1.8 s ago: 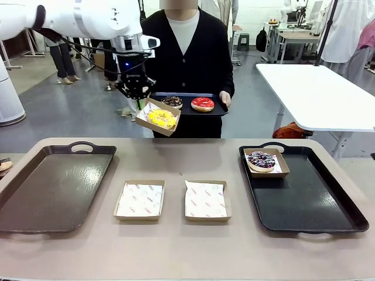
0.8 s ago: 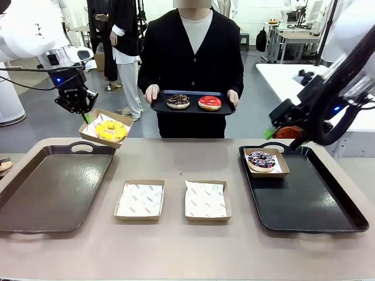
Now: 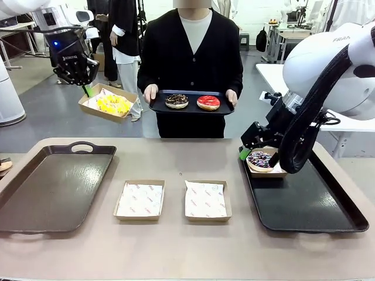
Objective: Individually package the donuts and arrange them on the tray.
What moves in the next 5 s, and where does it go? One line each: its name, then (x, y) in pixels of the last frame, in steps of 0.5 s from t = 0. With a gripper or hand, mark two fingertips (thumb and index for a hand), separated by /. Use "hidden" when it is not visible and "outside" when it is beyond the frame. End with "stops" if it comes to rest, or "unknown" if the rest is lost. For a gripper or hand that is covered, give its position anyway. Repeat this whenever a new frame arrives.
yellow frosted donut: (113, 105) (115, 110) (108, 118) (92, 139) (87, 156) (88, 161) (91, 161) (92, 162) (92, 162) (92, 162) (90, 165)
paper-lined cardboard box: (108, 103) (110, 107) (103, 115) (87, 136) (82, 153) (84, 158) (86, 159) (88, 159) (88, 159) (87, 159) (87, 163)
robot's left gripper: (90, 96)/(90, 96) (91, 101)/(91, 101) (90, 104)/(90, 104) (67, 130)/(67, 130) (64, 150)/(63, 150) (66, 153)/(66, 153) (68, 154)/(68, 154) (72, 152)/(72, 152) (69, 153)/(68, 153) (70, 154)/(69, 154) (77, 152)/(62, 153)
robot's right gripper: (269, 166)/(242, 158) (270, 165)/(243, 157) (269, 165)/(242, 157) (253, 175)/(224, 170) (247, 186)/(218, 183) (247, 189)/(217, 187) (248, 191)/(218, 189) (243, 196)/(214, 193) (240, 198)/(212, 196) (240, 198)/(212, 196) (228, 202)/(222, 202)

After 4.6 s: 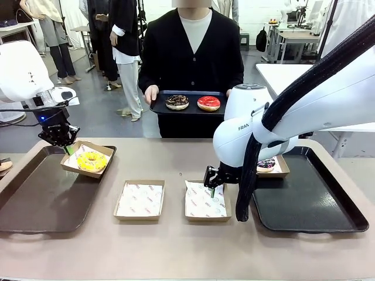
paper-lined cardboard box: (207, 201) (207, 201) (207, 201) (207, 200) (209, 182) (210, 149) (209, 124) stops
red glazed donut: (209, 104) (209, 104) (209, 104) (209, 104) (208, 104) (208, 103) (207, 102) (205, 101) (205, 101) (205, 96) (206, 101)
hand on the left: (154, 100)/(150, 105) (154, 100)/(151, 105) (154, 100)/(150, 105) (153, 100)/(150, 105) (153, 100)/(149, 105) (153, 99)/(149, 105) (150, 97)/(147, 104) (176, 90)/(179, 91) (196, 96)/(207, 94) (195, 99)/(211, 100) (193, 105)/(210, 107)
robot's left gripper: (70, 154)/(70, 154) (74, 153)/(67, 154) (80, 151)/(61, 152) (83, 149)/(59, 151) (94, 141)/(75, 148) (73, 135)/(64, 151) (32, 123)/(34, 149) (16, 116)/(23, 144) (22, 121)/(23, 151) stops
robot's right gripper: (240, 199)/(212, 196) (228, 202)/(223, 202) (228, 202)/(223, 202) (226, 201)/(225, 201) (228, 187)/(228, 187) (234, 143)/(234, 143) (230, 122)/(229, 122) stops

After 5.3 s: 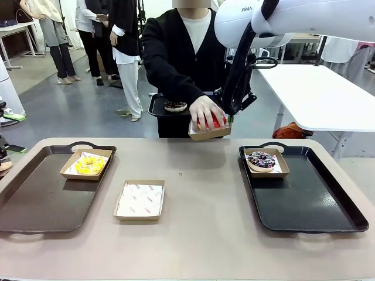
paper-lined cardboard box: (210, 125) (210, 125) (210, 126) (216, 126) (244, 129) (273, 151) (283, 173) (284, 180) stops
red glazed donut: (211, 122) (208, 125) (208, 125) (213, 126) (240, 129) (268, 152) (277, 175) (279, 181) stops
chocolate donut with nut sprinkles: (175, 105) (172, 104) (166, 105) (161, 106) (162, 106) (166, 107) (173, 106) (176, 104) stops
small black serving tray: (190, 105) (186, 105) (181, 106) (177, 107) (178, 107) (183, 107) (189, 106) (192, 106) stops
hand on the left: (195, 127)/(212, 130) (177, 109)/(189, 114) (155, 106)/(158, 111) (137, 103)/(133, 108) (138, 104)/(135, 109) (143, 104)/(139, 108) (149, 103)/(145, 107) (152, 102)/(148, 105) stops
hand on the right: outside outside outside (216, 103)/(220, 108) (217, 103)/(221, 108) (222, 104)/(226, 109) (229, 104)/(233, 109) (231, 103)/(235, 108) stops
robot's left gripper: (23, 121)/(24, 151) (23, 121)/(24, 151) (23, 121)/(24, 151) (23, 121)/(24, 151) (47, 112)/(40, 139) (95, 132)/(73, 147) (120, 167)/(93, 172) (122, 182)/(95, 185) (131, 189)/(105, 189) (134, 193)/(108, 191) (133, 192)/(107, 190)
robot's right gripper: (230, 122)/(229, 122) (230, 122)/(229, 122) (230, 122)/(229, 122) (230, 122)/(229, 122) (257, 121)/(256, 121) (295, 149)/(295, 149) (301, 174)/(301, 174) (304, 178)/(303, 178) stops

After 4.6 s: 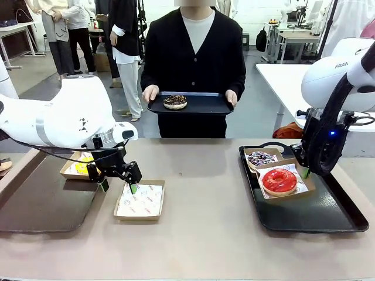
paper-lined cardboard box: (284, 181) (284, 181) (283, 184) (284, 189) (283, 190) (283, 192) (284, 195) (285, 198) stops
paper-lined cardboard box: (141, 200) (141, 200) (141, 200) (141, 200) (141, 200) (141, 200) (141, 200) (141, 200) (141, 200) (143, 201) (147, 184)
red glazed donut: (279, 182) (279, 183) (279, 186) (278, 191) (278, 192) (279, 194) (280, 197) stops
robot's left gripper: (133, 193)/(108, 191) (133, 192)/(107, 190) (134, 190)/(108, 187) (132, 189)/(106, 185) (132, 193)/(106, 188) (134, 197)/(108, 191) (137, 195)/(111, 191) (135, 195)/(117, 194) (134, 196)/(120, 195) (128, 195)/(126, 195) (127, 193)/(126, 193)
robot's right gripper: (304, 178)/(304, 178) (304, 178)/(304, 178) (303, 181)/(302, 181) (303, 185)/(303, 185) (304, 187)/(303, 187) (302, 191)/(302, 191) (311, 192)/(293, 190) (316, 192)/(290, 188) (318, 191)/(289, 187) (318, 190)/(289, 186) (320, 186)/(292, 180)

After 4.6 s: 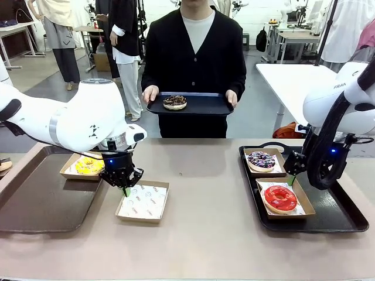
paper-lined cardboard box: (144, 201) (148, 179) (153, 157) (159, 138) (161, 133) (162, 135) stops
chocolate donut with nut sprinkles: (175, 102) (174, 103) (174, 103) (174, 102) (174, 100) (174, 101) (175, 103) (176, 101) (166, 123) (163, 136) (165, 137)
hand on the left: (152, 100)/(148, 104) (153, 100)/(148, 104) (153, 99)/(148, 103) (152, 95)/(148, 101) (164, 86)/(160, 93) (175, 90)/(176, 95) (169, 108)/(185, 110) (167, 102)/(186, 107) (152, 126)/(170, 131) (146, 119)/(153, 125) (144, 99)/(142, 106)
robot's left gripper: (127, 195)/(127, 195) (127, 188)/(127, 188) (132, 151)/(131, 151) (140, 130)/(140, 130) stops
robot's right gripper: (318, 189)/(289, 185) (322, 185)/(296, 177) (370, 180)/(364, 160) outside outside stops

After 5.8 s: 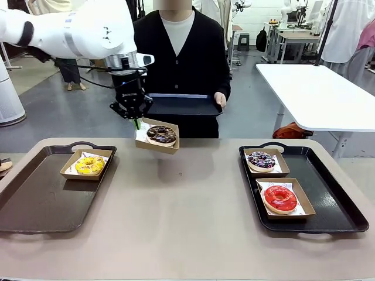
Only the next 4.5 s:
paper-lined cardboard box: (157, 136) (117, 152) (78, 169) (59, 177) (58, 178) (52, 181) (40, 187) (38, 196) (39, 201) (40, 203)
chocolate donut with nut sprinkles: (161, 136) (124, 153) (86, 170) (68, 178) (67, 179) (61, 182) (49, 187) (46, 197) (48, 201) (48, 202)
small black serving tray: (180, 105) (184, 106) (187, 106) (206, 102) (238, 96) (260, 90) (277, 84) (300, 86) (316, 92) (320, 102)
hand on the left: (141, 101)/(138, 107) (144, 102)/(141, 109) (147, 104)/(144, 110) (168, 103)/(167, 109) (208, 98)/(210, 105) (244, 96)/(244, 102) (280, 93)/(276, 98) (312, 97)/(306, 101) (328, 103)/(322, 108) (333, 112)/(329, 117)
hand on the right: (219, 104)/(223, 108) (221, 102)/(225, 107) (224, 101)/(228, 105) (236, 95)/(241, 98) (255, 85)/(262, 87) (263, 79)/(271, 80) (264, 72)/(272, 72) (281, 72)/(279, 75) (296, 79)/(291, 82) (300, 89)/(300, 89)
robot's left gripper: (137, 129)/(136, 129) (85, 145)/(84, 145) (54, 164)/(53, 164) (39, 171)/(39, 171) (39, 171)/(39, 171) (37, 174)/(37, 174) (23, 180)/(23, 180) (21, 188)/(21, 188) (23, 194)/(23, 194) (34, 189)/(13, 192)

